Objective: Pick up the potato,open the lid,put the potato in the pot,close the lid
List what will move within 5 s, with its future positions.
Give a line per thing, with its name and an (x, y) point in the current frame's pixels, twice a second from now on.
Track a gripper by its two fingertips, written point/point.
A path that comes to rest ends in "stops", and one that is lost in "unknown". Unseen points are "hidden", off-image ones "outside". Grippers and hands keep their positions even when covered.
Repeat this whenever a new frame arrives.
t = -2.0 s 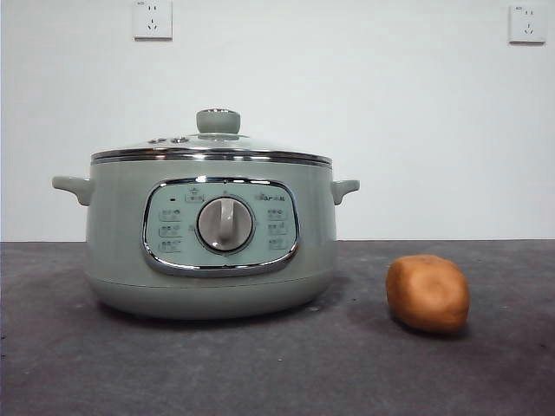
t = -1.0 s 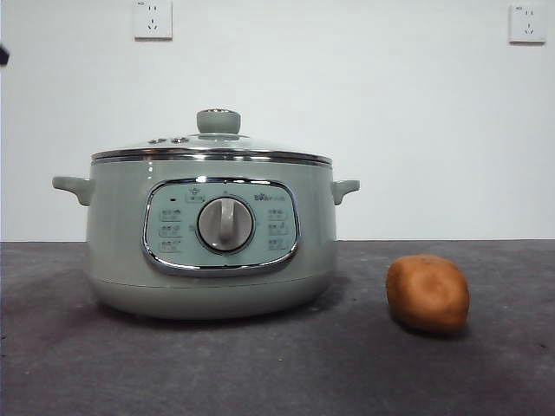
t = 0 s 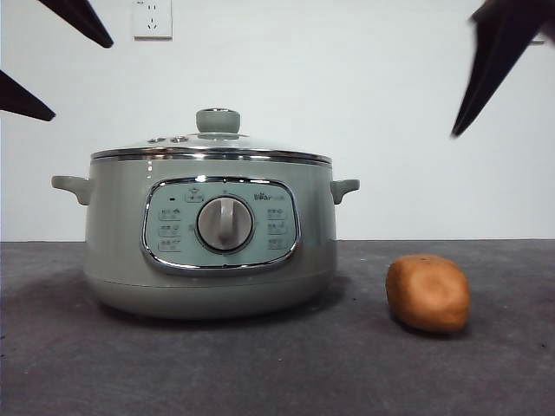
potato: (428, 294) (428, 294) (434, 293) (462, 269) (512, 172) (523, 127) (423, 99) (314, 87) hidden hidden hidden
glass pot lid with green knob: (212, 145) (212, 145) (212, 145) (212, 145) (212, 145) (209, 135) (151, 105) (53, 97) (12, 100) (51, 99) (125, 106)
left gripper: (53, 117)/(110, 45) (76, 113)/(135, 46) (92, 104)/(154, 47) (131, 101)/(195, 62) (193, 131)/(250, 118) (197, 117)/(235, 113) (141, 81)/(179, 80) (45, 72)/(84, 74) (4, 75)/(44, 78) (42, 75)/(82, 76) (115, 82)/(154, 80)
right gripper: (454, 136)/(553, 160) (393, 229)/(497, 252) (386, 285)/(476, 297) (419, 277)/(495, 275) (467, 183)/(543, 181) (483, 138)/(553, 136) (384, 105)/(457, 109) (244, 141)/(304, 152) (185, 203)/(263, 218) (208, 111)/(300, 137) (307, 4)/(394, 33)

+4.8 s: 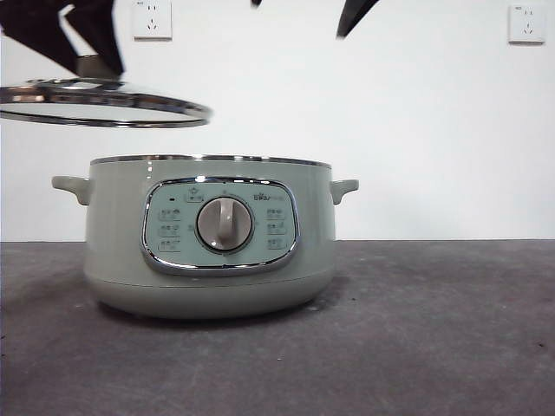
glass pot lid with green knob: (90, 99) (168, 114) (205, 134) (213, 142) (219, 145) stops
left gripper: (81, 75)/(121, 75) (157, 91)/(196, 87) (194, 116)/(233, 111) (201, 128)/(240, 124) (208, 131)/(246, 127) (202, 132)/(242, 124) outside outside outside outside outside
right gripper: (255, 6)/(340, 37) (371, 2)/(460, 27) outside outside outside outside outside outside outside outside outside

